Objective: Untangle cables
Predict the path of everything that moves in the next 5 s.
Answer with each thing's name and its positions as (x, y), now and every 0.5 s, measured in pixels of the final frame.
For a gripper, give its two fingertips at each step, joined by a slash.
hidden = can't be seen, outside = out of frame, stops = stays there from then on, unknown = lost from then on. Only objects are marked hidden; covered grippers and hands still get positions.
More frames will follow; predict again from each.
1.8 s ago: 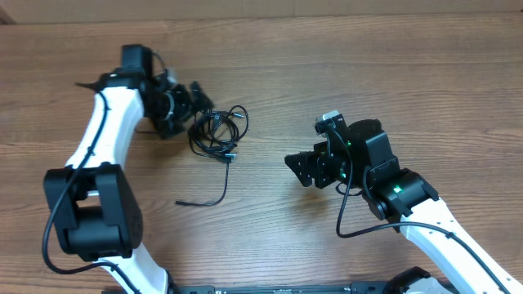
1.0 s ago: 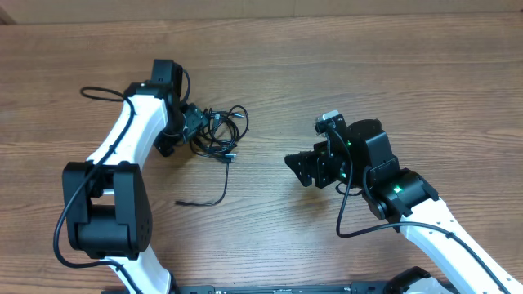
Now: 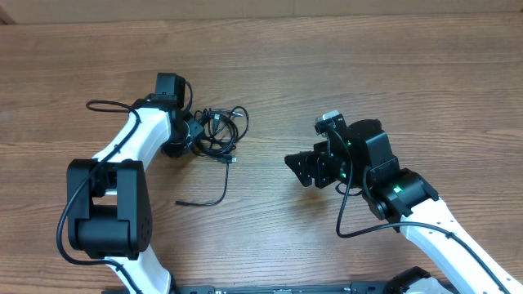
tangled black cable bundle: (218, 139) (225, 146) (232, 146) (254, 144) (276, 158) (283, 171) (279, 176) (274, 180) (270, 176) (265, 168) (269, 168)
robot's left gripper: (184, 147)/(195, 137) (192, 143)/(192, 143) (217, 135)/(217, 135) (247, 125)/(247, 125) (266, 145)/(267, 145) (276, 156)/(277, 156) (279, 166)/(279, 167) (281, 167)/(281, 167) (264, 153)/(264, 153) stops
robot's right gripper: (289, 160)/(314, 148) (289, 160)/(313, 148) (295, 165)/(318, 153) (296, 166)/(317, 151) (295, 169)/(314, 154) (295, 166)/(316, 150) (298, 158)/(312, 147) (306, 154)/(309, 153) (335, 154)/(338, 154) (310, 152)/(333, 143) (290, 161)/(309, 146)

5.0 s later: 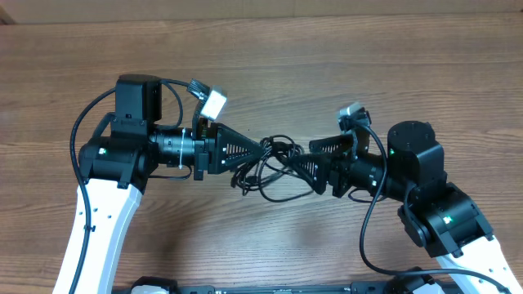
tangled black cable bundle: (269, 168) (266, 172) (275, 176) (287, 173) (295, 171) (294, 173) (290, 198) (285, 217) stops
robot's left gripper: (261, 150)/(261, 150) (262, 150)/(262, 150) (262, 150)/(262, 150) (253, 145)/(256, 150) (237, 147)/(257, 159) (257, 157)/(275, 171) (272, 160)/(272, 160) (261, 160)/(267, 163) (217, 153)/(255, 159) (193, 150)/(235, 148) (190, 150)/(233, 147)
robot's right gripper: (290, 161)/(309, 146) (298, 159)/(299, 157) (307, 163)/(307, 163) (317, 156)/(317, 155) (308, 149)/(308, 149) (302, 149)/(302, 149) (299, 152)/(299, 152) (298, 161)/(306, 156) (295, 181)/(312, 177) (298, 196)/(317, 195) (272, 223)/(293, 212)

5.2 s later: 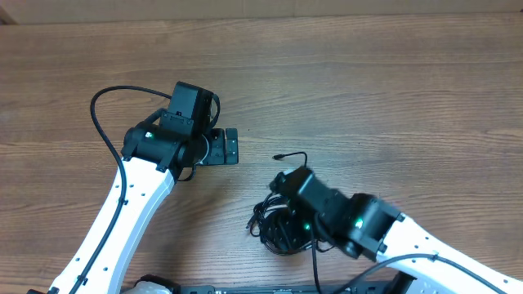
tangled black cable bundle: (285, 219) (285, 219) (285, 219) (285, 219) (285, 219) (284, 218) (282, 215) (282, 214) (284, 209) (284, 202) (296, 200)
robot's right gripper: (268, 234)/(290, 220) (270, 229)/(293, 216) (266, 229)/(288, 217) (264, 223)/(283, 221) (259, 215)/(279, 218) (264, 211)/(282, 214) (258, 206)/(278, 210) (265, 203)/(281, 206) (274, 208)/(274, 208) (275, 201)/(275, 201) (290, 185)/(290, 185)

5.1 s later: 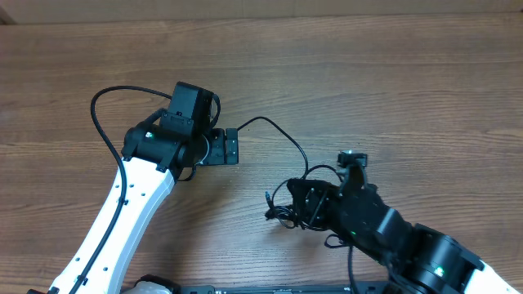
tangled black cable bundle: (299, 200) (301, 200) (307, 190) (321, 167) (325, 156) (322, 156) (320, 162) (313, 167) (300, 167) (292, 158) (296, 139)
robot's left gripper: (190, 150)/(233, 147) (190, 150)/(233, 147) (219, 154)/(258, 154) (250, 157)/(279, 171) (254, 153)/(277, 176) (266, 140)/(283, 172) (286, 163)/(288, 172) (289, 169)/(289, 169) (281, 164)/(281, 164) (270, 161)/(270, 161) (276, 137)/(276, 137)
robot's right gripper: (294, 184)/(294, 184) (298, 181)/(298, 181) (302, 171)/(302, 171) (320, 150)/(320, 150) (329, 136)/(329, 136) (323, 139)/(323, 139) (321, 138)/(321, 138) (324, 143)/(324, 143) (336, 157)/(348, 162) (315, 151)/(346, 166) (286, 155)/(308, 174)

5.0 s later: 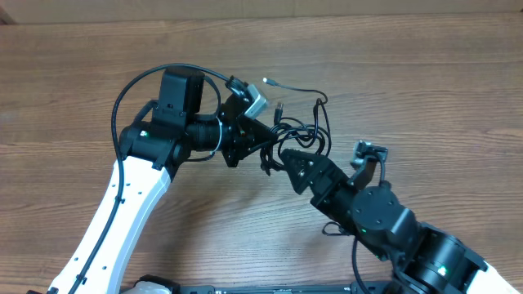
tangled black cable bundle: (296, 139) (297, 143) (302, 145) (297, 145) (297, 145) (297, 149) (293, 146) (290, 147) (287, 150) (284, 155) (281, 159)
robot's left gripper: (276, 137)/(276, 137) (279, 138)/(279, 139) (284, 140)/(284, 141) (285, 142)/(285, 143) (286, 142)/(286, 142) (272, 144)/(272, 144) (253, 140)/(255, 141) (230, 132)/(234, 134) (249, 160)/(264, 175) (266, 147)/(274, 165) (257, 140)/(266, 154)
robot's right gripper: (286, 155)/(308, 174) (281, 145)/(294, 163) (288, 137)/(301, 155) (300, 130)/(309, 146) (305, 136)/(306, 137) (301, 140)/(301, 141) (297, 145)/(297, 145) (296, 149)/(296, 149) (317, 138)/(317, 138) (299, 146)/(299, 146) (281, 159)/(281, 159)

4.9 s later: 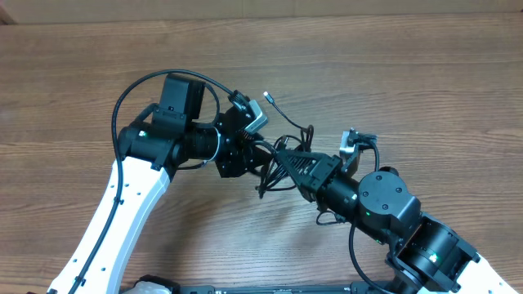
tangled black cable bundle: (281, 158) (280, 163) (280, 167) (283, 167) (276, 170) (267, 170) (260, 175) (260, 178) (261, 179) (262, 186) (265, 193)
robot's left gripper: (262, 141)/(270, 157) (243, 136)/(255, 148) (246, 136)/(257, 146) (254, 139)/(265, 149) (254, 137)/(265, 148) (254, 135)/(264, 145) (254, 135)/(264, 145) (254, 135)/(264, 145) (254, 134)/(265, 144) (255, 133)/(265, 143) (240, 135)/(268, 159)
robot's right gripper: (283, 157)/(283, 157) (275, 165)/(275, 165) (283, 170)/(283, 171) (287, 169)/(287, 170) (287, 164)/(292, 171) (286, 160)/(296, 172) (286, 165)/(312, 189) (282, 180)/(322, 175) (279, 195)/(315, 172) (262, 201)/(289, 176) (258, 208)/(285, 180)

